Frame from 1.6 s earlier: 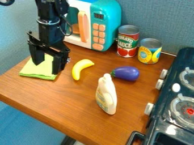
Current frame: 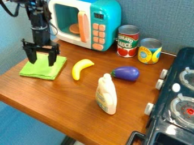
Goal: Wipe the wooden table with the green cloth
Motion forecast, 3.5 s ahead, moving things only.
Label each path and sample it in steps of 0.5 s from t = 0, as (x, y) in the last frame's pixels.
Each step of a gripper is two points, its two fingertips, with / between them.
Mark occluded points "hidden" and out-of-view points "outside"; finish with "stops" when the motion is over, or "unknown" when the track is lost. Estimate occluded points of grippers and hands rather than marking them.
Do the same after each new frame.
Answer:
green cloth: (43, 67) (43, 67) (43, 68) (39, 73) (36, 78) (38, 81) (44, 82) (42, 84)
black robot gripper: (33, 63)/(51, 66) (35, 65)/(52, 68) (35, 68)/(52, 71) (31, 74)/(47, 77) (28, 79)/(44, 83) (30, 81)/(46, 85) (36, 82)/(52, 86) (34, 83)/(51, 88)

